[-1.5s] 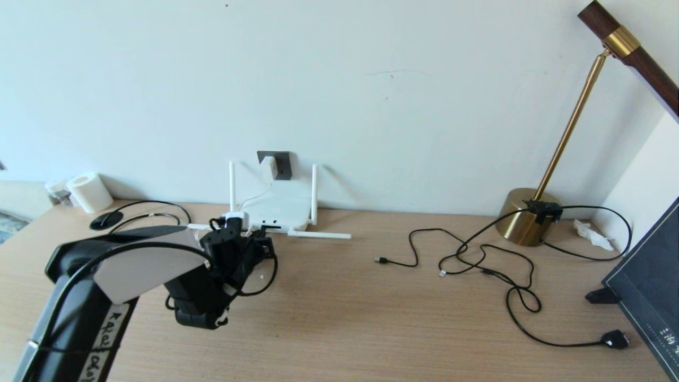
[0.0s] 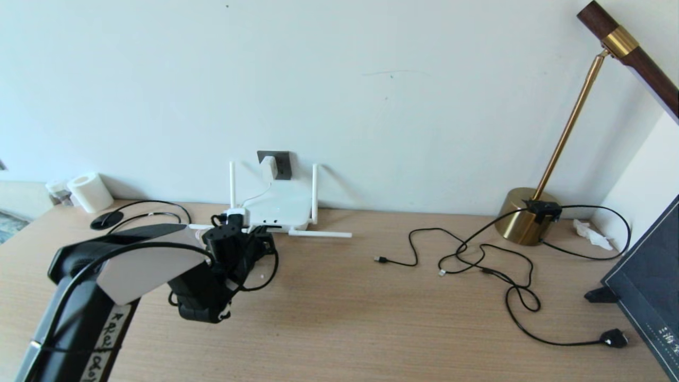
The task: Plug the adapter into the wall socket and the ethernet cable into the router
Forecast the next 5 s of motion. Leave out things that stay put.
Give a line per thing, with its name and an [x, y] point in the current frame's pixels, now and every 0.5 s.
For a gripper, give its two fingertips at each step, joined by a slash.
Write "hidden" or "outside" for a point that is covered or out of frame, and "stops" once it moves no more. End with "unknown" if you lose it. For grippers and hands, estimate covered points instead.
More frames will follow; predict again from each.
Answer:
robot's left gripper: [268, 224]/[269, 224] [268, 226]/[269, 226] [262, 228]/[275, 228] [249, 229]/[279, 229] [239, 227]/[277, 228] [238, 211]/[274, 214] [168, 215]/[170, 215] outside outside outside outside

